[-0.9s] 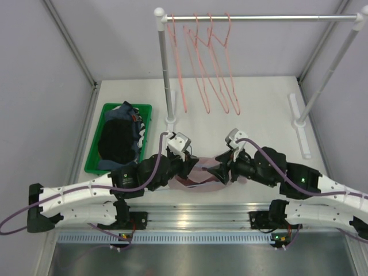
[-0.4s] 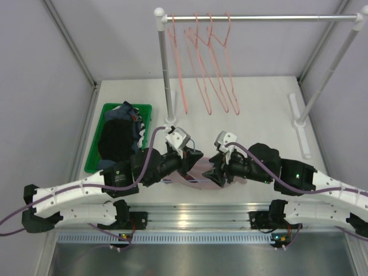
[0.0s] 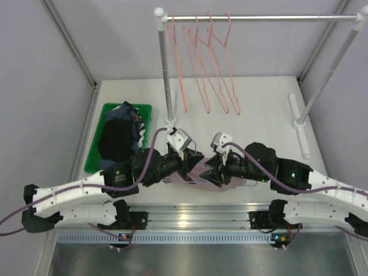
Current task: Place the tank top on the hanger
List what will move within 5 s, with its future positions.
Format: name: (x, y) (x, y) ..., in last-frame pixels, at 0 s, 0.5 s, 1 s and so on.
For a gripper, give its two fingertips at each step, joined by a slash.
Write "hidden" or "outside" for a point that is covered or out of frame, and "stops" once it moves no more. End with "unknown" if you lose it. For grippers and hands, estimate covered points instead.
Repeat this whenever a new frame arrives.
pink tank top: (207, 175) (208, 178) (209, 179) (212, 176) (214, 173) (224, 163) (238, 147) (254, 133) (268, 116) (281, 106) (284, 109)
blue wire hanger: (205, 172) (204, 174) (206, 172) (217, 168) (232, 164) (247, 149) (264, 124) (281, 101) (300, 76) (317, 61) (317, 63)
robot's left gripper: (202, 154)/(203, 155) (202, 155)/(203, 156) (199, 148)/(208, 157) (194, 145)/(202, 154) (191, 144)/(199, 153) (190, 143)/(198, 152) (191, 144)/(200, 153) (193, 136)/(205, 143) (195, 133)/(205, 139) (194, 128)/(204, 135) (196, 129)/(205, 135)
robot's right gripper: (200, 175)/(204, 165) (199, 171)/(199, 171) (206, 170)/(206, 169) (221, 165)/(221, 164) (236, 161)/(236, 161) (244, 150)/(245, 150) (265, 125)/(265, 125) (283, 97)/(284, 97) (299, 70)/(300, 70) (321, 56)/(321, 56) (316, 58)/(317, 58)

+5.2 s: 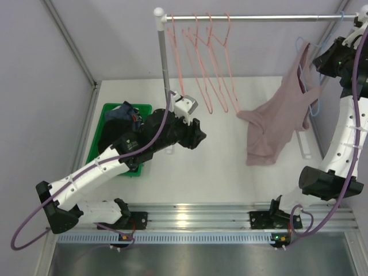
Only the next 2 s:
pink tank top: (283, 111) (285, 111) (288, 105) stops
robot's left gripper: (196, 129)/(205, 135) (196, 129)/(205, 135) (194, 130)/(204, 136) (186, 129)/(196, 135) (170, 141)/(180, 145)
robot's right gripper: (315, 61)/(315, 61) (312, 60)/(324, 63) (318, 63)/(338, 69) (292, 103)/(311, 106) (263, 147)/(277, 148)

